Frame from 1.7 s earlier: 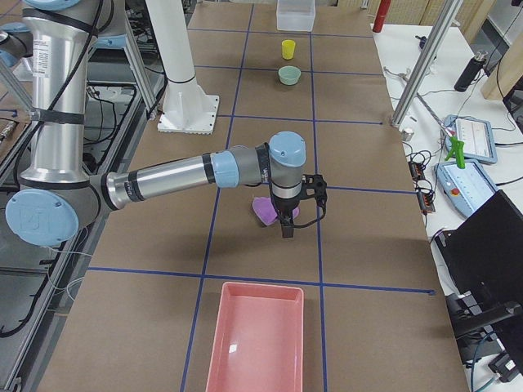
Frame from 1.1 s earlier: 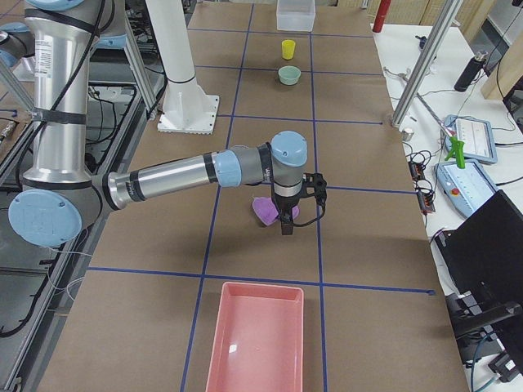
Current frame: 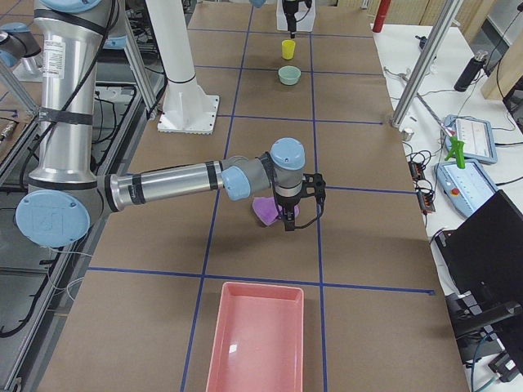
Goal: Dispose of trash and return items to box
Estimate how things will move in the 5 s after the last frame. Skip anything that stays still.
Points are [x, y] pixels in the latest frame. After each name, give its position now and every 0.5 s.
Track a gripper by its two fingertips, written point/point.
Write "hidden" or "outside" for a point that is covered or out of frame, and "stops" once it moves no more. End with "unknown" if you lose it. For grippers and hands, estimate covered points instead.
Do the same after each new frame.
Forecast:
mint green bowl: [289, 75] [289, 75] [289, 76] [289, 76] [292, 52] [295, 27] [298, 3] [296, 1] [295, 5] [295, 12] [296, 15]
red bottle: [381, 15] [381, 15] [381, 15] [381, 15] [381, 15] [381, 15] [381, 15] [381, 15] [395, 11] [421, 5] hidden
right gripper: [293, 38]/[293, 34] [292, 49]/[292, 46] [291, 60]/[291, 57] [291, 71]/[291, 68] outside outside outside outside outside outside outside

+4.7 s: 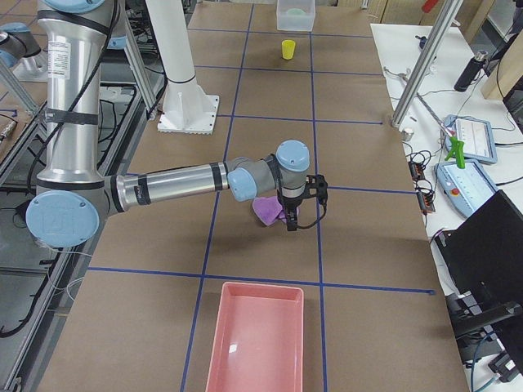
yellow cup: [288, 49] [288, 49] [288, 49] [288, 49] [288, 49] [288, 49] [287, 49] [286, 50] [290, 38] [296, 20] [298, 9]
left gripper: [292, 230]/[292, 223] [289, 223]/[289, 216] [286, 216]/[286, 208] [284, 208]/[284, 201] [283, 199]/[283, 195] [287, 189]/[287, 186] [291, 187]/[291, 184] [294, 187]/[294, 184] [292, 193]/[292, 188] [287, 200]/[287, 193] [283, 200]/[283, 195]
right gripper: outside outside outside [301, 25]/[301, 22] [298, 36]/[298, 33] [291, 42]/[291, 39] [288, 44]/[288, 41] [287, 46]/[287, 43] [290, 33]/[290, 30] [293, 19]/[293, 16] outside

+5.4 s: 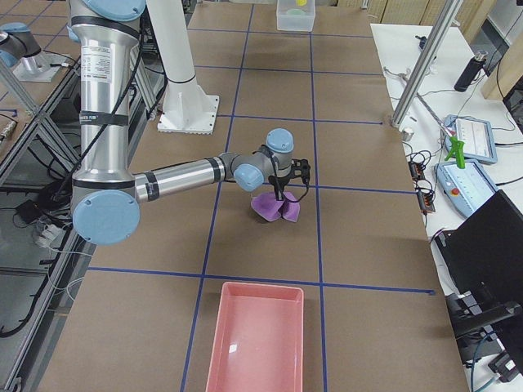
purple cloth: [275, 207] [287, 209] [293, 213] [288, 224] [275, 248] [264, 275] [258, 300] [252, 325] [248, 335] stops
yellow cup: [301, 0] hidden hidden [295, 0] [292, 0] [290, 1] stops
left gripper: [279, 201]/[279, 197] [288, 202]/[288, 198] [292, 206]/[292, 202] [288, 214]/[288, 211] [272, 239]/[272, 235] [260, 269]/[260, 264] [253, 298]/[254, 291] [247, 328]/[247, 318] [253, 326]/[254, 316] [267, 299]/[267, 290] [274, 275]/[274, 266]

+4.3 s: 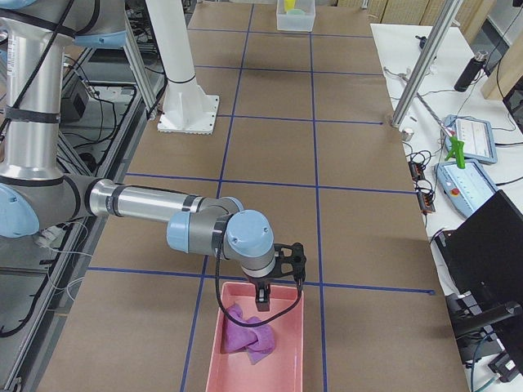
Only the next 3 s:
left gripper: [263, 310]/[263, 301] [271, 286]/[271, 277] [279, 261]/[279, 253] [284, 243]/[284, 235] stops

